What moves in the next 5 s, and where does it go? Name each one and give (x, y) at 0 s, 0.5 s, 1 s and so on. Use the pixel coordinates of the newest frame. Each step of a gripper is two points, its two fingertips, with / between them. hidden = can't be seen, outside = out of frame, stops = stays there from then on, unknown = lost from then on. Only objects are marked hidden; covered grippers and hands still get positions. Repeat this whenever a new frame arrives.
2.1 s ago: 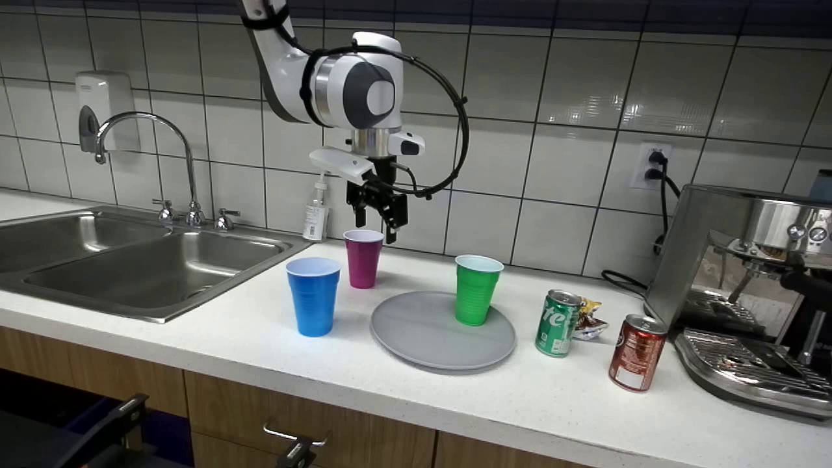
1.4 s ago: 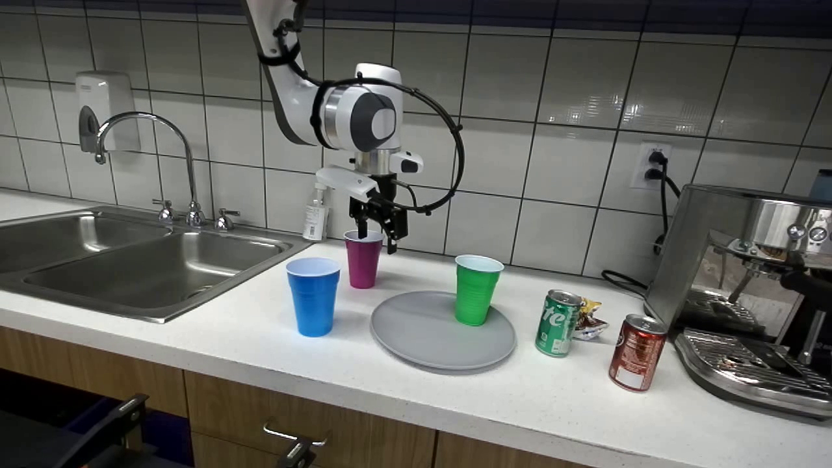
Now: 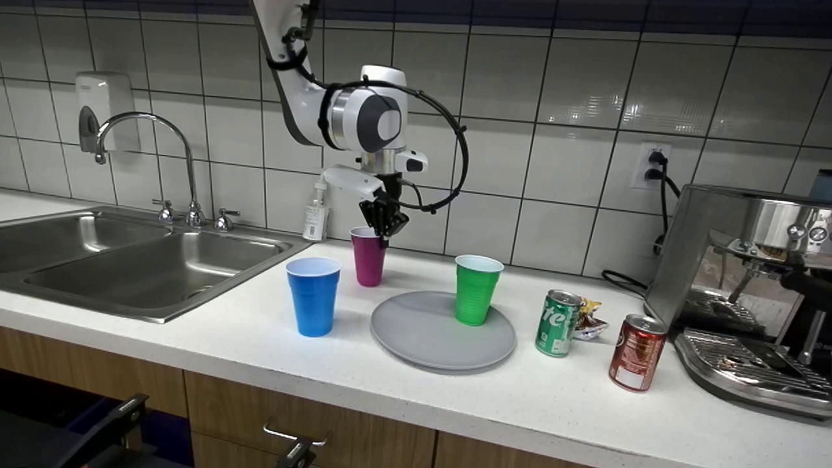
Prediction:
purple plastic cup: (369, 255) (384, 251) (398, 248) (408, 257) (415, 268) (417, 278) stops
gripper: (384, 248)/(382, 247) (396, 240)/(395, 239) (413, 241)/(412, 240) (423, 250)/(421, 249) (431, 260)/(430, 259) (432, 271)/(430, 270) (433, 277)/(428, 274) (443, 268)/(422, 255) (448, 244)/(421, 228) (434, 240)/(405, 223) (409, 237)/(375, 220)

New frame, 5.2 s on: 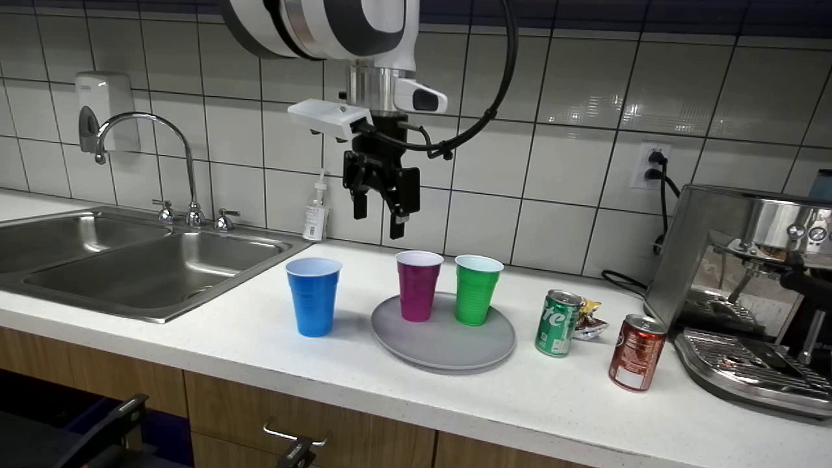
gripper: (398, 237)/(361, 220) (374, 236)/(335, 220) (376, 238)/(337, 222) (376, 244)/(333, 233) (367, 259)/(323, 249) (362, 271)/(319, 261) (358, 281)/(315, 271) (355, 289)/(317, 280) (342, 293)/(329, 290) (336, 289)/(333, 289) (340, 279)/(337, 279)

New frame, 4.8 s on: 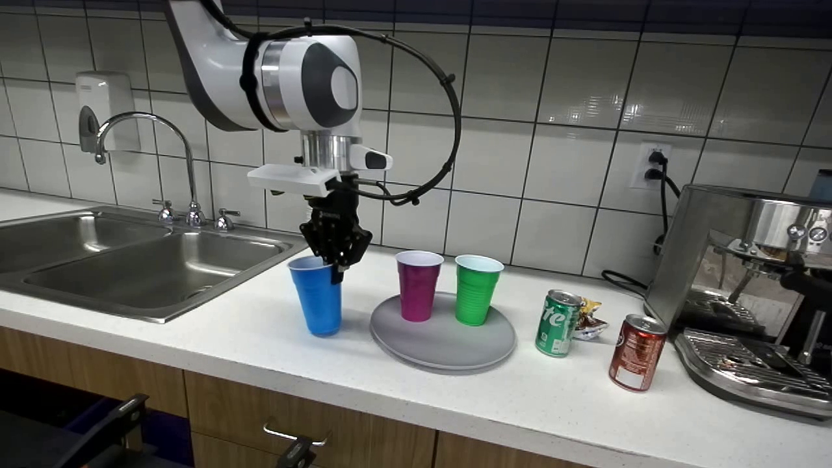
blue plastic cup: (318, 294) (327, 289) (345, 288) (375, 291) (400, 293) (423, 297) (433, 304) (440, 311) (446, 317) stops
gripper: (337, 284)/(335, 283) (344, 276)/(341, 275) (363, 280)/(361, 279) (393, 286)/(391, 285) (420, 285)/(418, 284) (441, 291)/(438, 290) (452, 302)/(449, 301) (460, 310)/(449, 303) (478, 311)/(447, 291) (483, 301)/(448, 278) (472, 295)/(430, 273)

